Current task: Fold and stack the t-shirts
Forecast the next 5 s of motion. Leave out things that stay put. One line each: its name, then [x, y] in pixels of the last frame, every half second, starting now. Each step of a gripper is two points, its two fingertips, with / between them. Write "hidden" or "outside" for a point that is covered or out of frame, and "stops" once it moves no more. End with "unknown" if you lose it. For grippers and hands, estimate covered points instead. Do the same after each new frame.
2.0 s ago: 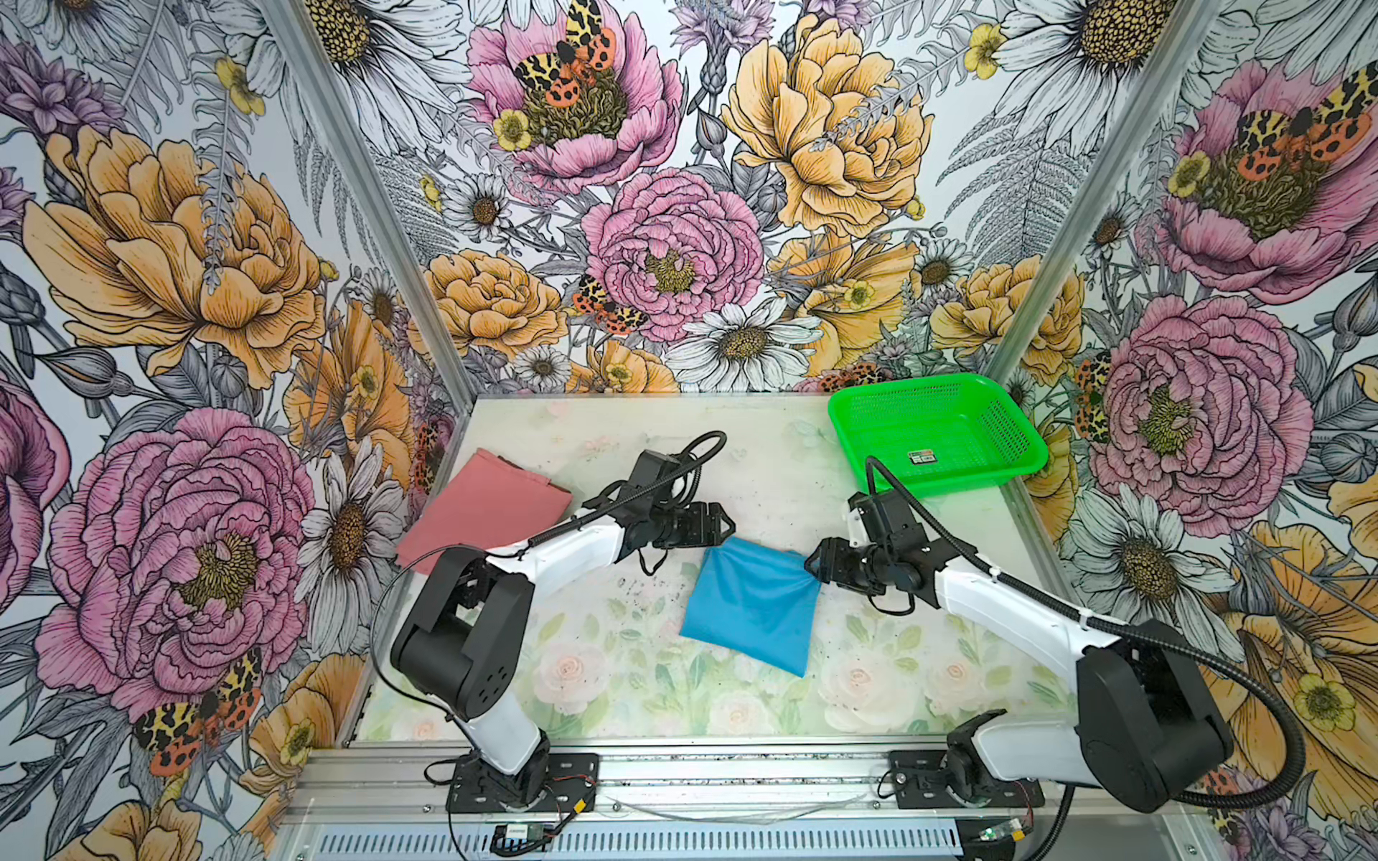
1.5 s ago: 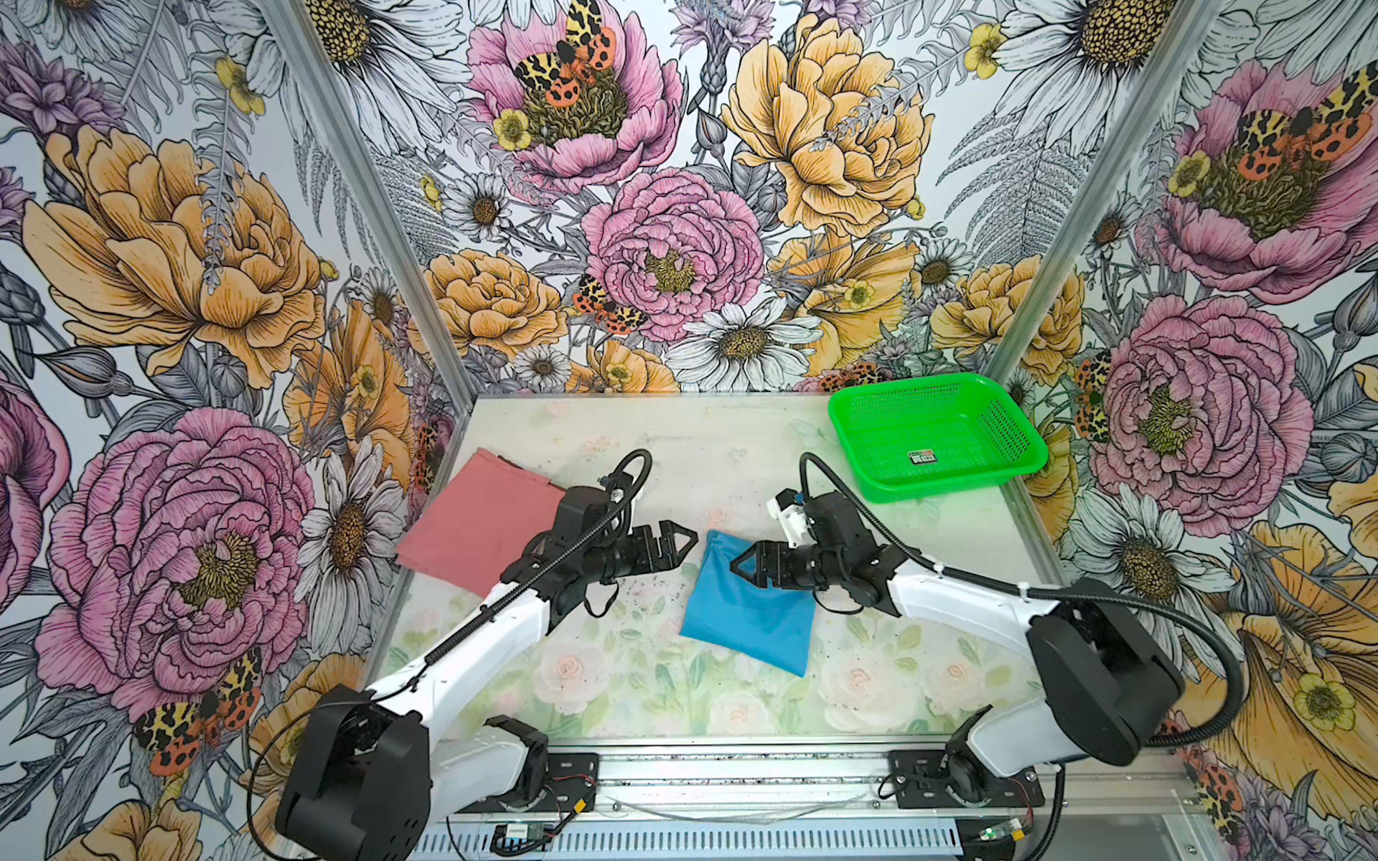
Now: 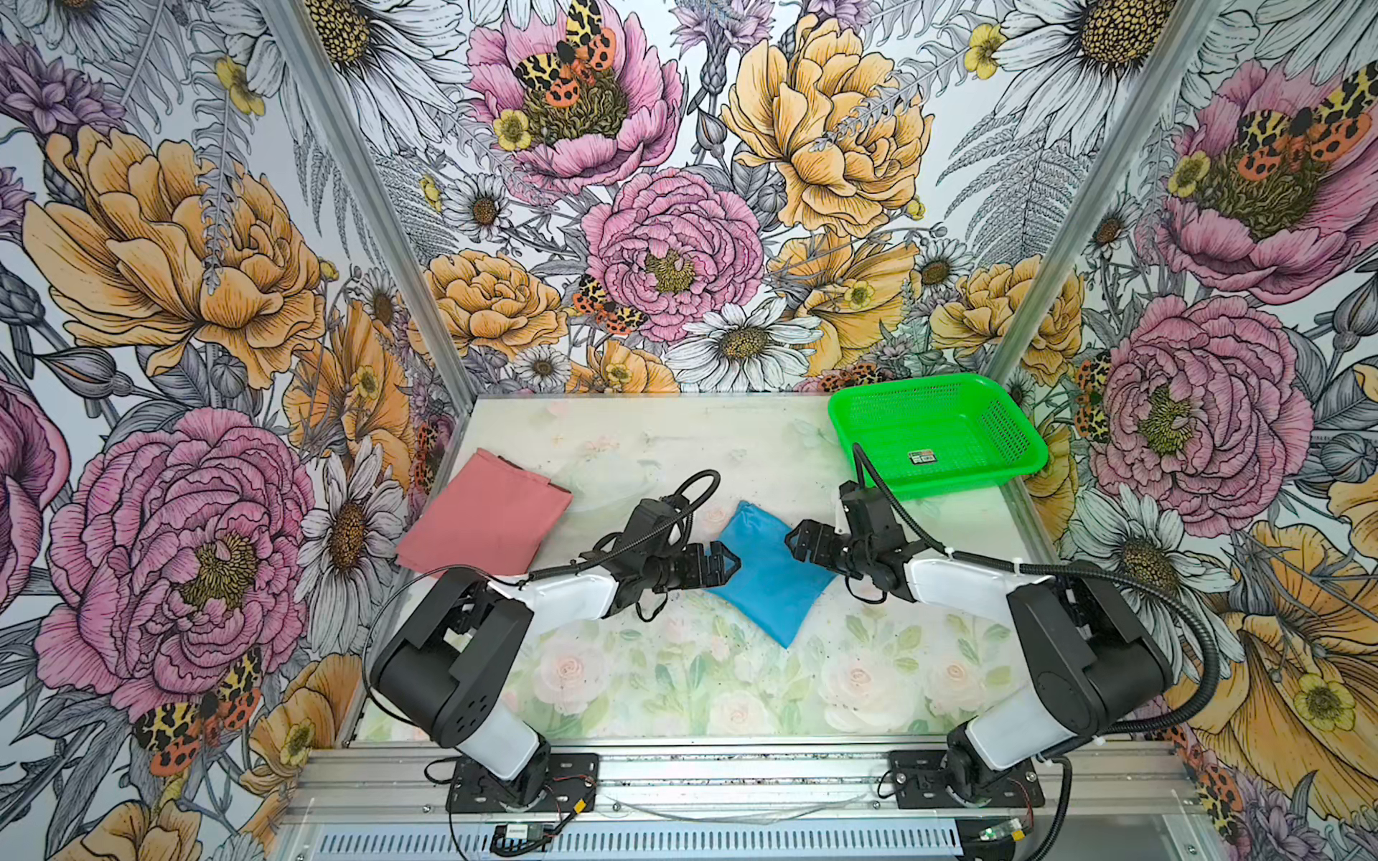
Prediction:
blue folded t-shirt: [769, 573] [763, 576] [761, 576] [761, 573] [761, 571] [761, 571] [763, 572] [759, 572] [726, 561] [625, 518] [557, 501]
robot's left gripper: [698, 569]/[739, 563] [725, 501]/[762, 497] [752, 518]/[787, 514] [729, 515]/[766, 511] [708, 531]/[748, 532] [716, 550]/[761, 558] [735, 559]/[781, 569] [760, 564]/[765, 565] [692, 544]/[696, 545] [594, 486]/[598, 487] [524, 478]/[528, 479]
robot's right gripper: [788, 538]/[826, 552] [808, 545]/[849, 558] [792, 587]/[834, 594] [777, 587]/[821, 594] [803, 593]/[853, 601] [803, 594]/[854, 596] [798, 591]/[850, 591] [798, 590]/[850, 590] [834, 563]/[888, 570] stops

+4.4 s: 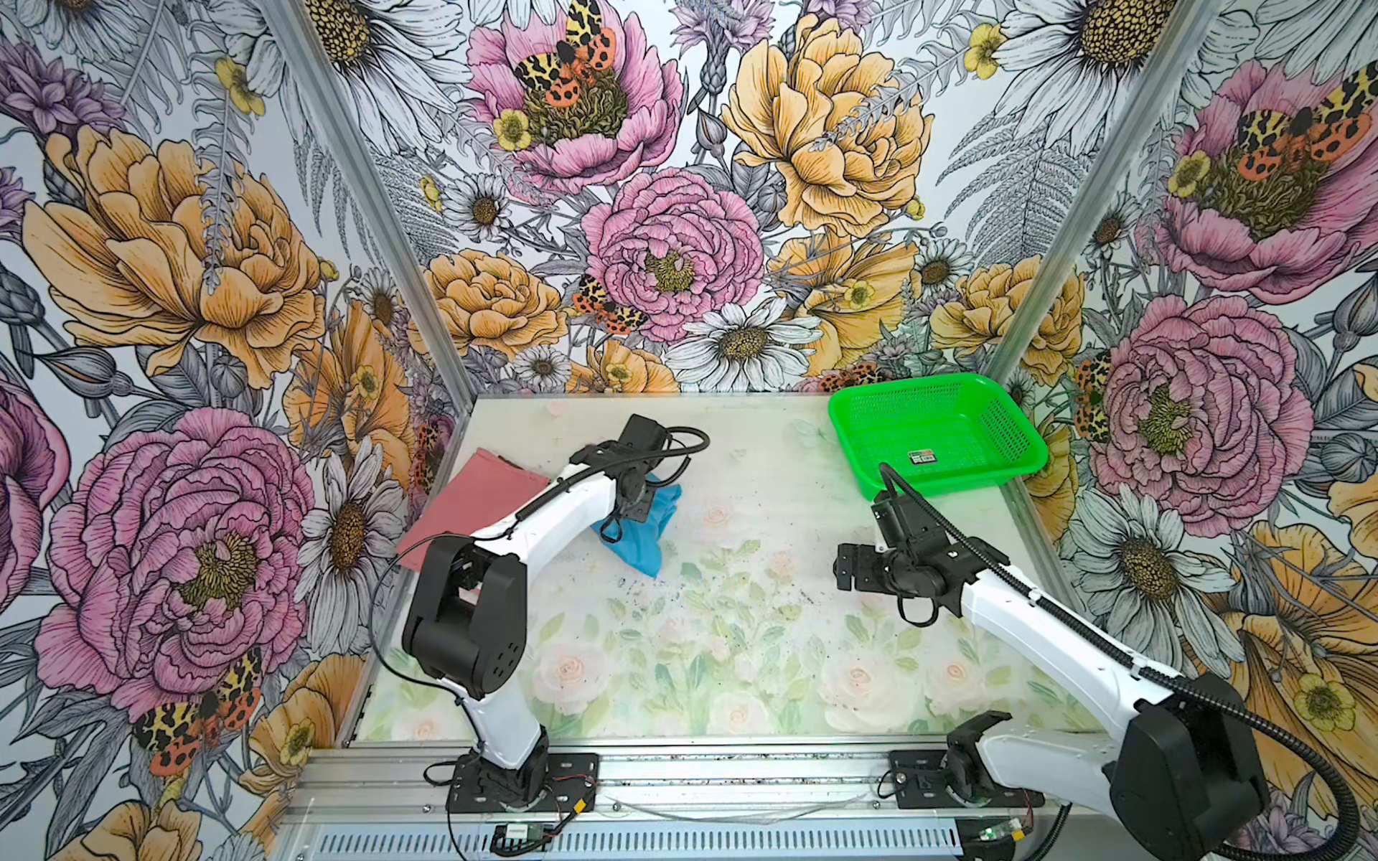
blue folded t-shirt: [640, 523] [564, 499] [527, 506] [517, 512] [501, 515] [494, 517] [486, 516] [473, 515] stops
robot's left gripper: [615, 498]/[619, 500] [541, 479]/[545, 480] [496, 489]/[501, 490] [482, 498]/[487, 499] [428, 480]/[485, 489] [435, 457]/[496, 448] [503, 541]/[551, 525] [490, 572]/[523, 554] [502, 567]/[527, 554] [504, 573]/[512, 569] [489, 571]/[491, 570]
robot's right gripper: [836, 568]/[889, 573] [838, 567]/[892, 572] [816, 579]/[866, 574] [700, 632]/[727, 585] [684, 638]/[710, 589] [683, 637]/[710, 588] [685, 638]/[712, 590] [687, 640]/[714, 592] [688, 637]/[716, 590] [695, 637]/[723, 589] [698, 637]/[727, 590]

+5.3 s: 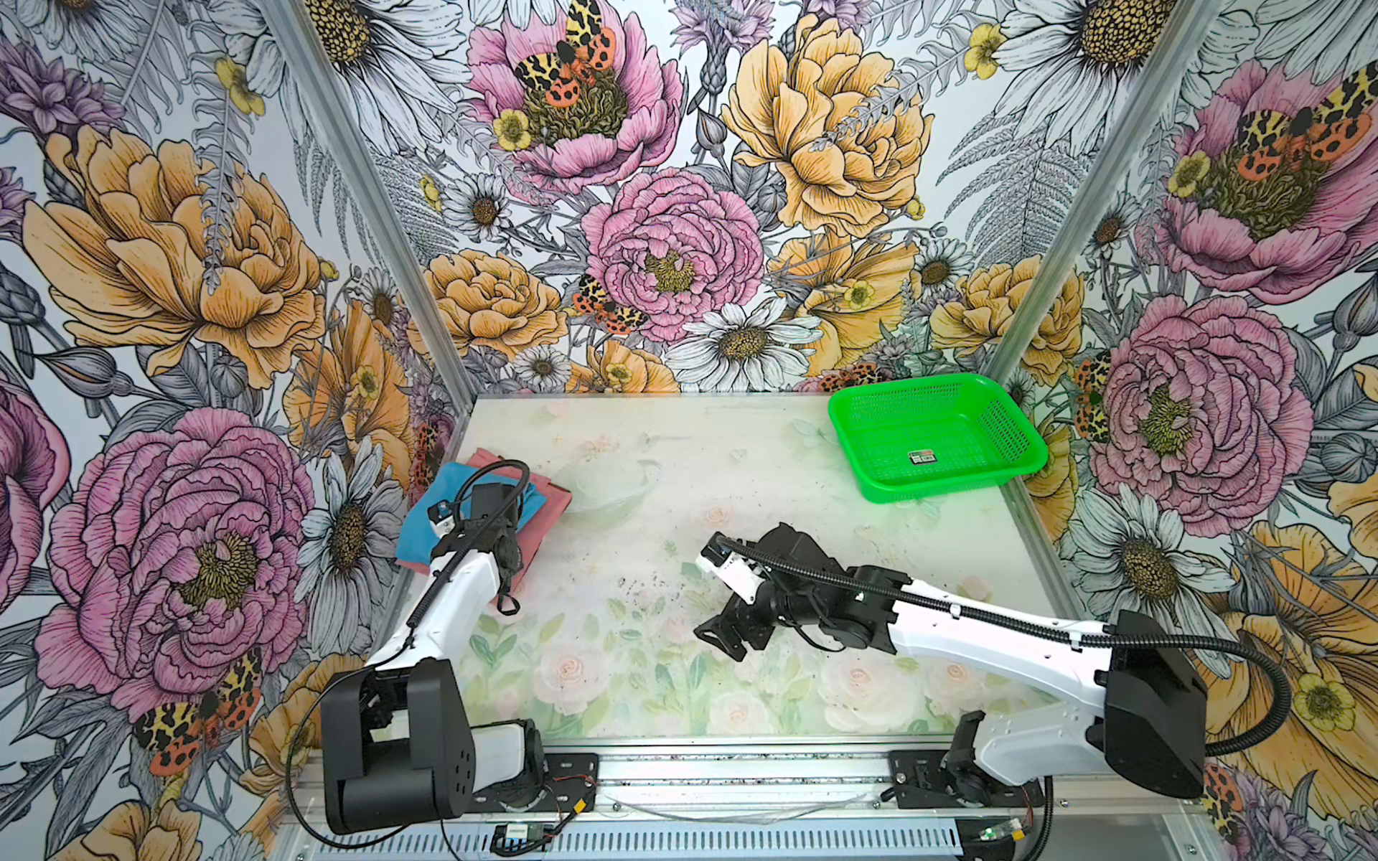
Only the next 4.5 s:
robot's left gripper: [470, 578]/[471, 577] [448, 551]/[506, 518] [456, 560]/[505, 523] [488, 539]/[535, 504] [478, 461]/[534, 440] [518, 511]/[576, 507] [507, 526]/[565, 518] [485, 513]/[537, 498] [526, 502]/[578, 498] [526, 497]/[580, 493]
robot's right gripper: [697, 633]/[726, 586] [700, 633]/[729, 588] [694, 632]/[722, 587] [693, 632]/[722, 587] [691, 612]/[721, 565] [811, 514]/[866, 490] [876, 516]/[936, 510] [901, 495]/[960, 498] [895, 509]/[951, 514] [906, 496]/[963, 506]

